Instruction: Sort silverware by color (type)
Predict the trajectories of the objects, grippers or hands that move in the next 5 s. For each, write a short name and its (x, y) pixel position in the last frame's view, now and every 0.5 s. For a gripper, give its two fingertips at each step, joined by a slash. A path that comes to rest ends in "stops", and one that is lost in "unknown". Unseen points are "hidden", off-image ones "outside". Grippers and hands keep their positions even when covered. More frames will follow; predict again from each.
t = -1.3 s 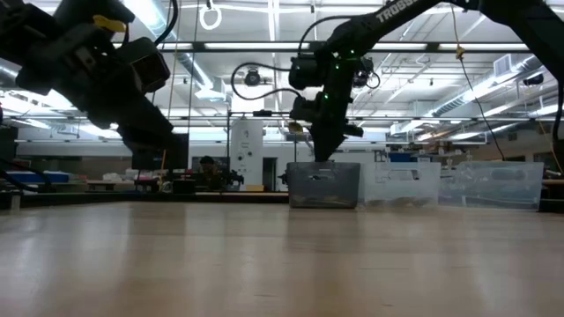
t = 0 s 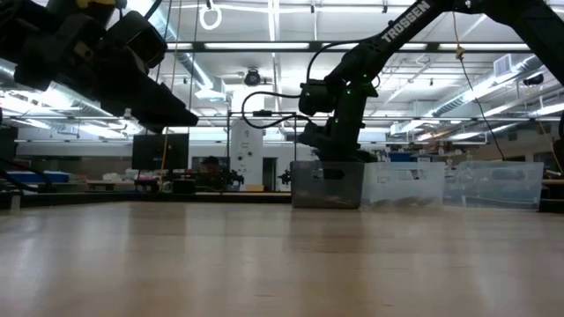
robot's left gripper: (196, 121)/(183, 109) (194, 125)/(182, 113) (192, 129)/(180, 117) (193, 131)/(184, 117) (194, 130)/(186, 116) (188, 99)/(181, 88) (166, 68)/(156, 55) (155, 61)/(147, 49) (144, 70)/(135, 58) (139, 72)/(130, 61) (138, 74)/(130, 62)
robot's right gripper: (326, 192)/(331, 193) (312, 179)/(320, 181) (300, 160)/(307, 163) (291, 146)/(297, 149) (290, 144)/(296, 147) (298, 96)/(302, 101) (309, 56)/(313, 61) (336, 46)/(336, 51) (370, 52)/(370, 58) (385, 68)/(384, 73) (395, 108)/(395, 112)

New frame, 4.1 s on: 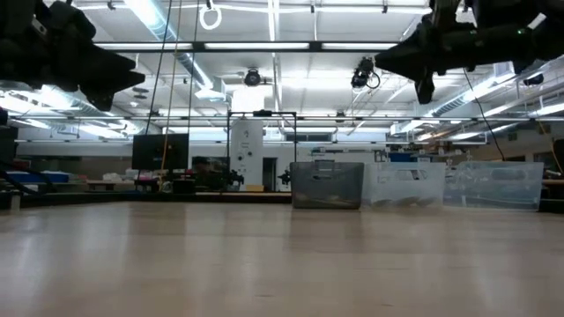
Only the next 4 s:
robot's right gripper: (373, 57)/(373, 62) (389, 71)/(388, 76) (396, 115)/(396, 119) stops

